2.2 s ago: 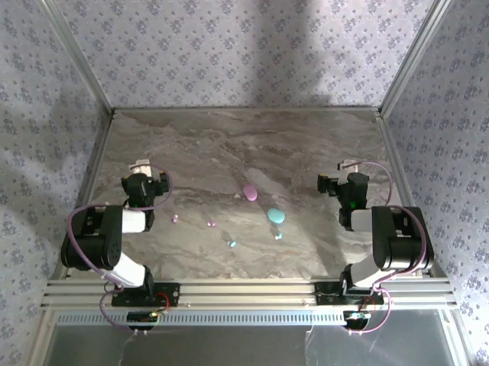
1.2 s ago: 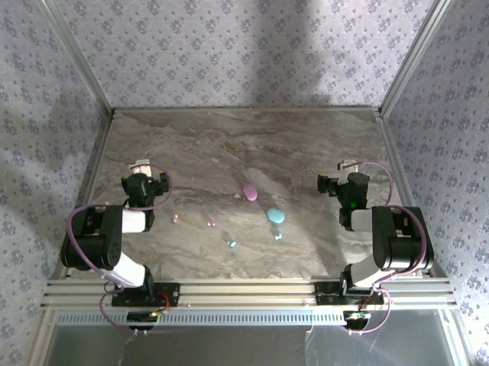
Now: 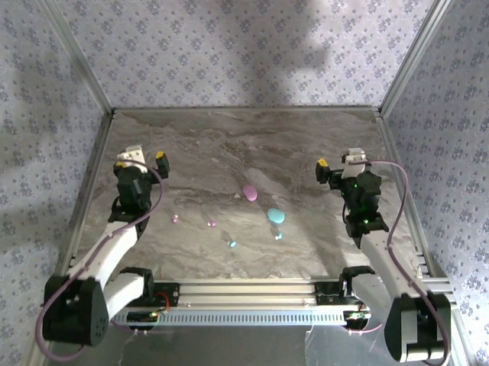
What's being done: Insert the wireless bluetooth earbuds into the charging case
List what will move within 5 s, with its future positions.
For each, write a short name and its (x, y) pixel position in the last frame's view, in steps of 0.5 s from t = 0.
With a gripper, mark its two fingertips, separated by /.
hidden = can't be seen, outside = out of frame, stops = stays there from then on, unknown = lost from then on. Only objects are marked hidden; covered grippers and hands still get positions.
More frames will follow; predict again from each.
robot's left gripper: (129, 160)/(158, 154) (153, 168)/(178, 163) (159, 184)/(183, 177) (166, 191)/(188, 182) (174, 186)/(197, 178) (178, 183)/(201, 176) (183, 185)/(205, 180) (185, 186)/(208, 182) (187, 185)/(209, 182) (190, 186)/(212, 183) (210, 193)/(230, 191)
robot's right gripper: (323, 159)/(352, 157) (330, 167)/(357, 173) (309, 179)/(330, 184) (274, 198)/(293, 198) (262, 206)/(280, 205) (258, 215)/(274, 214) (262, 220)/(278, 217) (264, 222)/(278, 217) (266, 223)/(278, 219) (267, 222)/(276, 219) (271, 211)/(279, 210)

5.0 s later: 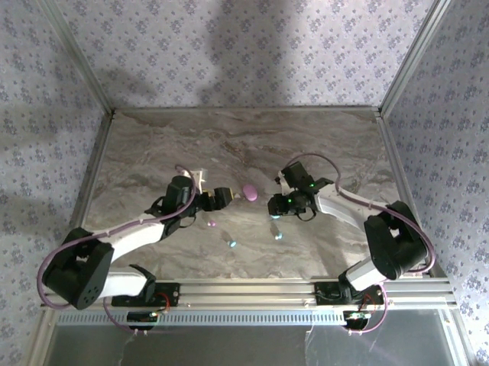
robot's left gripper: (211, 193)/(230, 192) (241, 203)/(256, 201) (255, 211)/(264, 207) (258, 208)/(267, 205) (259, 208)/(266, 205) (253, 210)/(261, 206) (254, 206)/(264, 203) (259, 207)/(268, 203) (260, 208)/(267, 204) (260, 209)/(268, 204) (255, 214)/(264, 209)
robot's right gripper: (271, 210)/(279, 210) (276, 205)/(283, 207) (273, 201)/(278, 203) stops

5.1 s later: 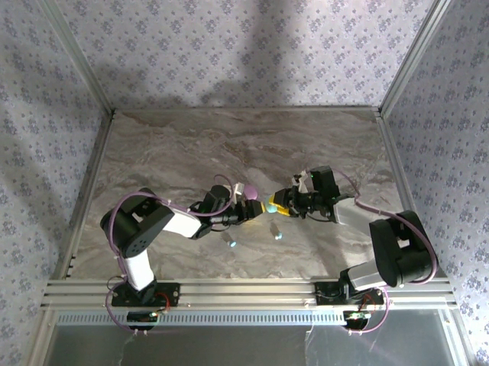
light blue earbud charging case: (272, 206) (273, 211) (275, 218) (277, 221) (279, 221) (280, 220) (278, 216) (275, 211) (272, 207) stops
robot's left gripper: (254, 214)/(264, 209) (252, 212)/(259, 209) (245, 209)/(252, 205) (243, 209)/(250, 205) (243, 209)/(250, 206) (243, 210)/(250, 206) (248, 211)/(256, 207) (256, 213)/(263, 207) stops
robot's right gripper: (270, 202)/(274, 206) (271, 208)/(276, 212) (271, 219)/(279, 219) (273, 219)/(285, 218) (274, 219)/(286, 217) (275, 220)/(285, 218) (272, 211)/(281, 212) (269, 204)/(276, 208) (267, 201)/(273, 205) stops

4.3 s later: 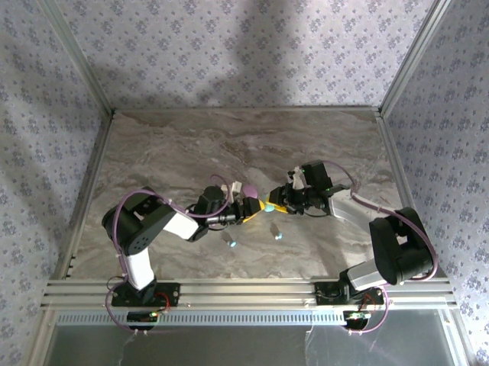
robot's left gripper: (256, 212)/(263, 206) (254, 211)/(261, 205) (253, 211)/(261, 205) (254, 210)/(261, 205) (255, 209)/(261, 204) (252, 213)/(259, 208) (249, 211)/(256, 207) (242, 207)/(250, 203) (241, 207)/(249, 203) (234, 205)/(243, 201) (231, 205)/(242, 201)
robot's right gripper: (267, 201)/(273, 205) (266, 202)/(272, 206) (266, 202)/(271, 206) (264, 205)/(269, 209) (264, 203)/(270, 208) (261, 201)/(266, 205) (266, 204)/(273, 209) (269, 199)/(284, 204) (258, 206)/(273, 208) (249, 205)/(265, 207) (261, 173)/(275, 177)

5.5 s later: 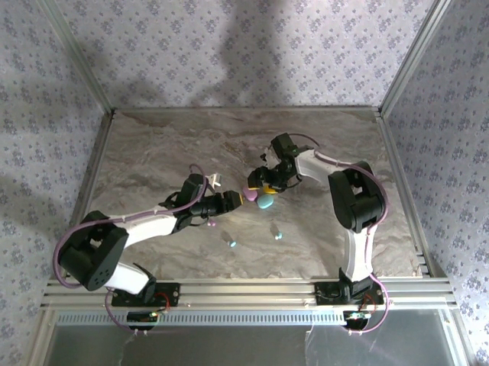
light blue earbud charging case: (265, 201) (262, 212) (261, 215) (261, 216) (262, 216) (262, 212) (264, 208) (262, 206) stops
robot's left gripper: (230, 204)/(241, 200) (229, 204)/(241, 200) (229, 205)/(241, 201) (227, 207)/(239, 202) (226, 207)/(238, 202) (229, 207)/(239, 203) (240, 214)/(249, 208) (245, 213)/(253, 207) stops
robot's right gripper: (250, 188)/(264, 191) (250, 205)/(264, 207) (253, 209)/(268, 206) (253, 214)/(266, 208) (256, 215)/(266, 210) (256, 212)/(266, 208) (260, 207)/(269, 209) (258, 200)/(265, 204) stops

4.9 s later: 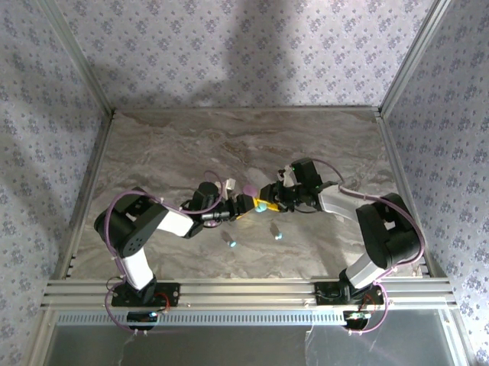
robot's left gripper: (249, 209)/(257, 204) (247, 211)/(255, 205) (243, 211)/(250, 207) (246, 209)/(248, 208) (254, 208)/(255, 208) (255, 211)/(257, 210) (260, 210)/(263, 208) (240, 194)/(248, 191) (222, 190)/(241, 187) (219, 192)/(238, 190) (224, 194)/(242, 193)
robot's right gripper: (258, 199)/(264, 204) (256, 198)/(262, 202) (256, 202)/(262, 207) (255, 203)/(261, 208) (255, 204)/(261, 209) (254, 203)/(264, 212) (261, 201)/(273, 210) (262, 215)/(280, 216) (258, 220)/(278, 215) (267, 218)/(287, 212) (273, 212)/(292, 207)

